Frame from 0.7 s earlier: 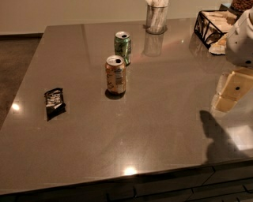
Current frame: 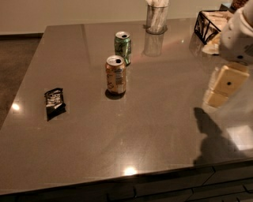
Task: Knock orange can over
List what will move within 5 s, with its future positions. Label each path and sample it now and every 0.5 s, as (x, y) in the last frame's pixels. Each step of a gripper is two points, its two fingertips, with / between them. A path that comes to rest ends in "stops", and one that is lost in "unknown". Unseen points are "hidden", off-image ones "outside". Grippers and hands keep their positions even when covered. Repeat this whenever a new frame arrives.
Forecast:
orange can: (116, 75) (116, 75) (116, 75) (116, 75) (116, 75) (115, 75) (114, 77) (123, 75) (137, 76) (146, 80) (148, 84)
robot gripper: (207, 109)/(204, 50) (178, 97)/(181, 45) (149, 84)/(158, 40) (133, 84)/(143, 43) (117, 84)/(128, 46) (109, 84)/(119, 51) (105, 79)/(111, 61) (113, 75)/(118, 59) (125, 76)/(125, 60) (134, 82)/(133, 66) (138, 88)/(136, 71)

